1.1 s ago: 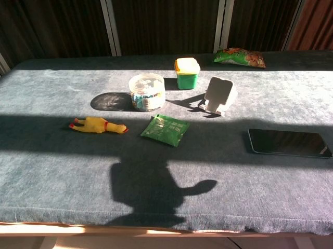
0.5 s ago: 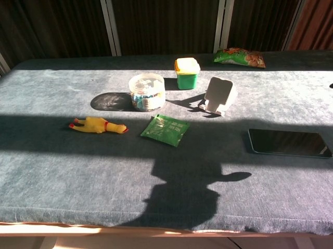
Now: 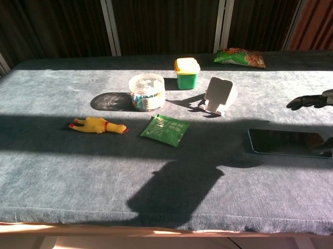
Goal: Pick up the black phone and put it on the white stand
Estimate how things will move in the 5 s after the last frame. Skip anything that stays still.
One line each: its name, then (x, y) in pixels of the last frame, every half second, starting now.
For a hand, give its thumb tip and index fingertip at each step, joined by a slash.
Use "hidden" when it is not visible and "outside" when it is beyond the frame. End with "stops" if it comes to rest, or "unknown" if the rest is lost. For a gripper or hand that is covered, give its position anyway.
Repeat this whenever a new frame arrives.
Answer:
black phone: (288, 143) (288, 143) (288, 143) (288, 143) (288, 143) (288, 142) (289, 142) (289, 141) (291, 140) (292, 136) (297, 116)
five-fingered robot hand: (313, 148)/(292, 109) (304, 150)/(285, 125) (305, 149)/(286, 123) (303, 146)/(287, 119) (298, 152)/(280, 126) (292, 156)/(279, 129) (290, 157)/(278, 129) (290, 157)/(279, 128) (292, 157)/(281, 127) (293, 152)/(283, 124) (297, 133)/(287, 104)

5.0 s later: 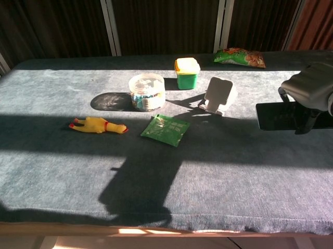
black phone: (297, 116) (277, 65) (241, 57) (232, 61) (232, 68) (229, 74) (226, 78) (224, 81) stops
five-fingered robot hand: (297, 133)/(287, 104) (287, 73)/(263, 52) (255, 60)/(227, 45) (247, 64)/(219, 50) (246, 72)/(219, 58) (244, 77)/(216, 63) (241, 81)/(212, 67) (238, 85)/(209, 70) (239, 86)/(201, 63) (240, 91)/(190, 52) (239, 97)/(196, 39)

